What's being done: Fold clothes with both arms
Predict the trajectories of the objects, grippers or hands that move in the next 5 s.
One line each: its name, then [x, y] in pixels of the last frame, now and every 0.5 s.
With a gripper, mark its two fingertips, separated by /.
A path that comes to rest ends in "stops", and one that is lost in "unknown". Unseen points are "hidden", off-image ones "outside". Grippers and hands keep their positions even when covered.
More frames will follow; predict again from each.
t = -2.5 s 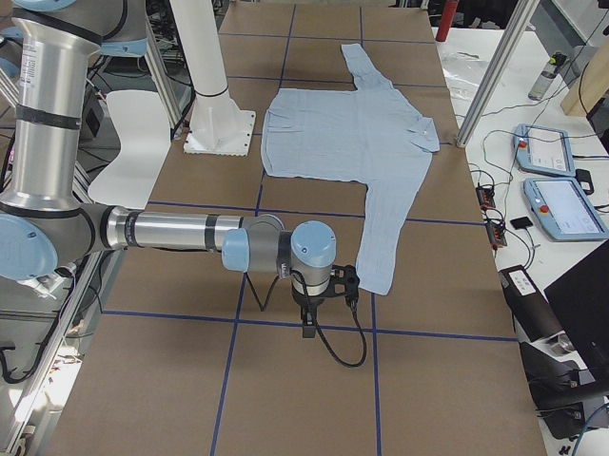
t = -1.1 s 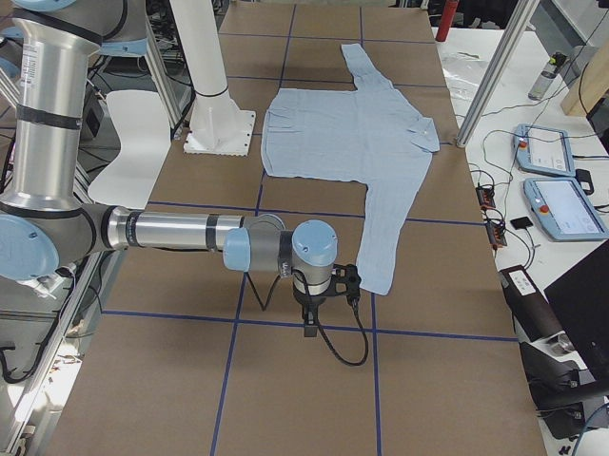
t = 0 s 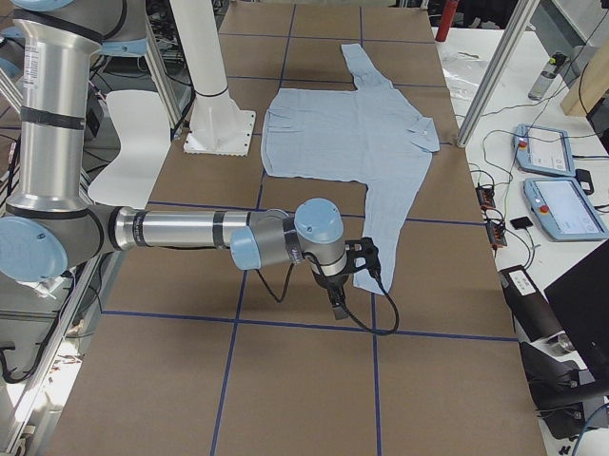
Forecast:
robot's right gripper: [333, 281]/[340, 313] [343, 279]/[351, 312] [369, 281]/[377, 311] [381, 268]/[390, 294] [386, 261]/[397, 286] [382, 266]/[393, 291] [380, 275]/[388, 297] [381, 282]/[387, 299] [383, 284]/[388, 297] stops

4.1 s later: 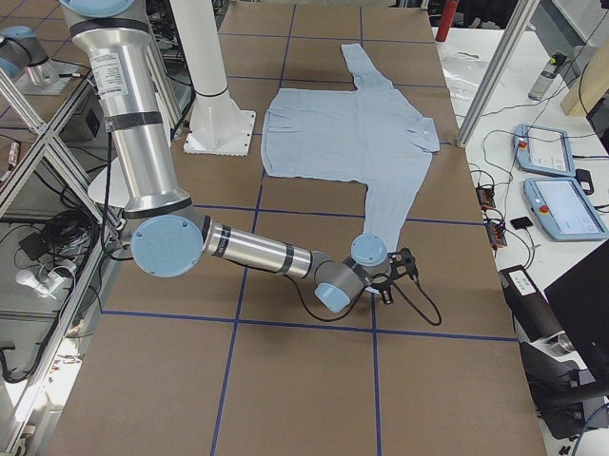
light blue long-sleeved shirt: [354, 148] [354, 148] [354, 148] [354, 147] [354, 146] [353, 140] [350, 133] [349, 132] stops
robot's right gripper: [384, 285]/[388, 296] [385, 287]/[387, 294] [385, 290]/[386, 292] [388, 286]/[388, 286] [402, 246]/[402, 246] [414, 180]/[414, 180] [415, 121]/[415, 121] [410, 90]/[410, 90] [393, 88]/[393, 88] [384, 75]/[384, 75] [384, 74]/[384, 74]

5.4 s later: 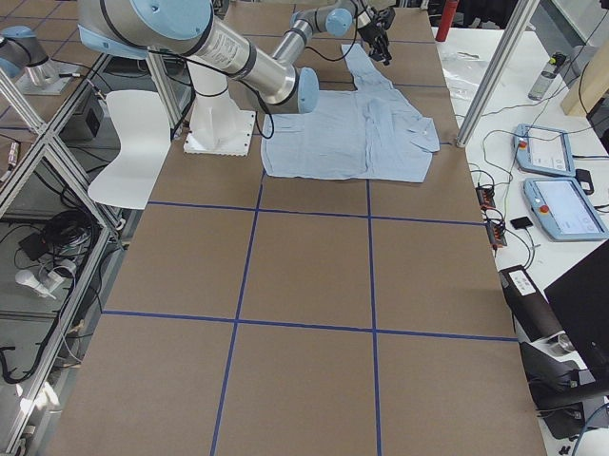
robot's left gripper: outside outside outside/[366, 5] [366, 18]/[357, 25] [354, 26]/[346, 34] [347, 32]/[339, 39] [345, 39]/[339, 44] [345, 41]/[340, 46] stops
robot's right gripper: [389, 62]/[388, 65] [405, 59]/[398, 73] [413, 112]/[411, 128] [402, 165]/[406, 187] [387, 192]/[393, 217] stops

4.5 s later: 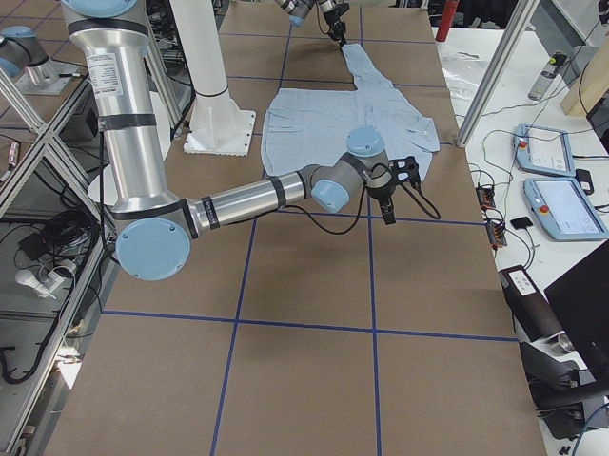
robot's left gripper: [344, 44]/[342, 47] [344, 44]/[341, 47] [343, 44]/[341, 46] [343, 45]/[341, 47] [342, 47]/[340, 48] [342, 49]/[342, 49] [355, 51]/[355, 51] [378, 64]/[378, 64] [379, 100]/[379, 100] [378, 115]/[378, 115] [363, 133]/[363, 133]

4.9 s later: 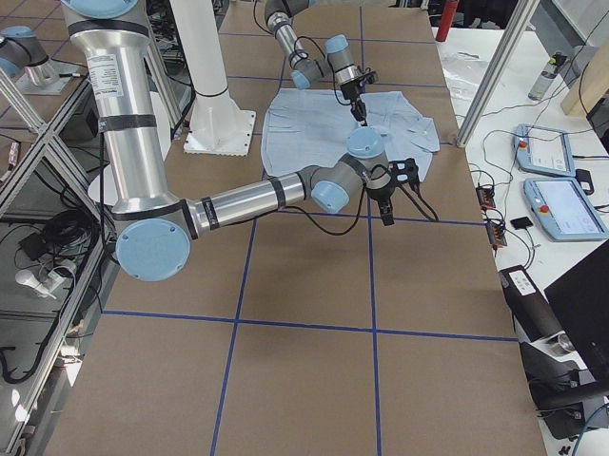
robot's left gripper: [366, 130]/[365, 130] [351, 142]/[349, 144] [360, 129]/[352, 135] [357, 93]/[347, 100] [336, 65]/[327, 71] [309, 68]/[303, 73] [294, 84]/[290, 92] [290, 89]/[288, 97] [284, 89]/[282, 97] stops
robot's right gripper: [386, 197]/[391, 222] [386, 197]/[391, 222] [385, 191]/[389, 217] [361, 165]/[360, 188] [306, 151]/[302, 172] [278, 150]/[273, 169] [277, 150]/[271, 169] [277, 152]/[271, 171] stops

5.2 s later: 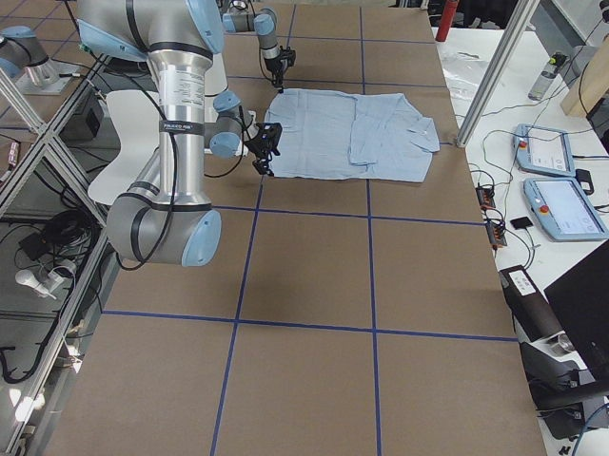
light blue long-sleeved shirt: [346, 136] [346, 136] [346, 136] [346, 136] [346, 136] [346, 136] [346, 136] [345, 135] [339, 133] [332, 130] [326, 127]
robot's left gripper: [282, 92]/[282, 93] [282, 91]/[282, 92] [282, 92]/[282, 92] [284, 91]/[284, 91] [284, 91]/[284, 91] [284, 91]/[284, 91] [284, 91]/[284, 91] [284, 91]/[284, 91] [283, 88]/[283, 88] [272, 63]/[272, 63] [282, 53]/[282, 53]
robot's right gripper: [278, 156]/[273, 175] [279, 157]/[273, 175] [276, 160]/[271, 177] [274, 167]/[271, 178] [271, 170]/[269, 179] [270, 171]/[268, 178] [270, 173]/[269, 176] [271, 174]/[271, 175] [271, 169]/[271, 169] [246, 136]/[246, 136] [257, 123]/[257, 123]

